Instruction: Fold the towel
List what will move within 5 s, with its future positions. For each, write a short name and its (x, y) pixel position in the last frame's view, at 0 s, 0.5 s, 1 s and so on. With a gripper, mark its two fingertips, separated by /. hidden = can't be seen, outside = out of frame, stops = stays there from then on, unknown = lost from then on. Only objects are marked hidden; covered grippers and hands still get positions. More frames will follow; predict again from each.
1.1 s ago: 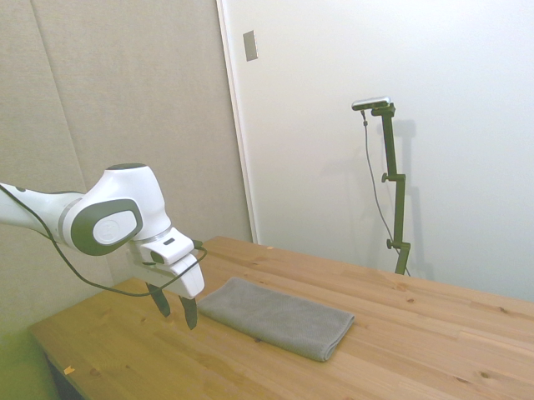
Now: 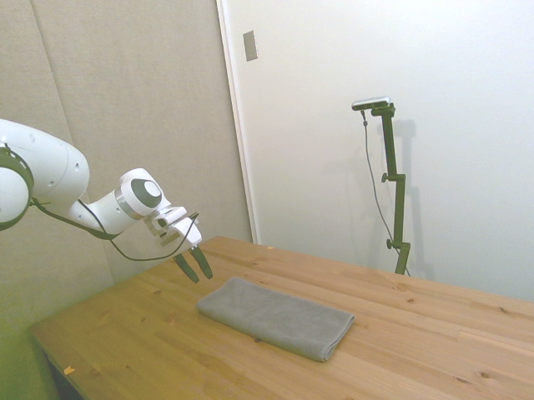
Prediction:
gray towel: (276, 317) (276, 317) (276, 317) (276, 317) (276, 317) (276, 317) (276, 317) (276, 317) (277, 316) (281, 315) (290, 313)
gripper: (210, 276)/(198, 279) (211, 278)/(202, 284) (216, 280)/(207, 287) (229, 283)/(220, 290) (235, 285)/(226, 293) (242, 288)/(233, 296) (242, 289)/(232, 296) (238, 292)/(232, 295) (237, 295)/(235, 295) (249, 280)/(248, 280) (267, 273)/(267, 273)

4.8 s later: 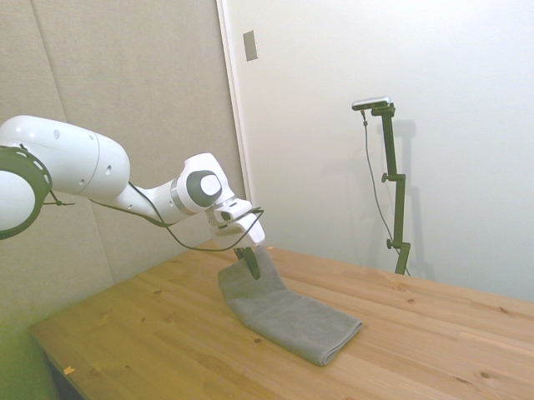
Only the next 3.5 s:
gray towel: (285, 313) (295, 312) (301, 314) (308, 317) (316, 321) (325, 328) stops
gripper: (258, 275)/(257, 275) (277, 275)/(277, 275) (289, 271)/(288, 271) (303, 275)/(303, 275) (315, 285)/(314, 284) (331, 304)/(331, 304) (337, 306)/(330, 299) (284, 301)/(264, 286)

